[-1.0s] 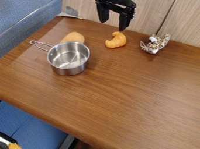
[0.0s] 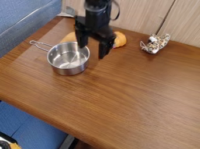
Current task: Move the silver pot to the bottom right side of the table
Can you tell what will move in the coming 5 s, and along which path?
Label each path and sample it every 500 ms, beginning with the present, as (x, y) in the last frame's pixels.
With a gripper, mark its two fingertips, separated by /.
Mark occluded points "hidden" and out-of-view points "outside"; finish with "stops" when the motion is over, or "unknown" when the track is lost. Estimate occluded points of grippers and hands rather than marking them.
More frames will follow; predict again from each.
silver pot: (67, 58) (67, 58) (71, 57) (71, 54) (68, 50) (67, 47) (94, 63) (113, 88) (114, 95) (115, 94) (115, 94)
toy chicken drumstick: (71, 41) (71, 41) (71, 41) (73, 38) (74, 35) hidden (76, 35) stops
black robot gripper: (82, 47)/(102, 58) (80, 58)/(99, 69) (86, 62)/(94, 67) (84, 63)/(90, 67) (82, 61)/(86, 64) (85, 59)/(89, 63) (110, 82)/(115, 86) (126, 112)/(130, 116) (123, 116)/(128, 123) (119, 109)/(130, 122) (111, 101)/(130, 125)

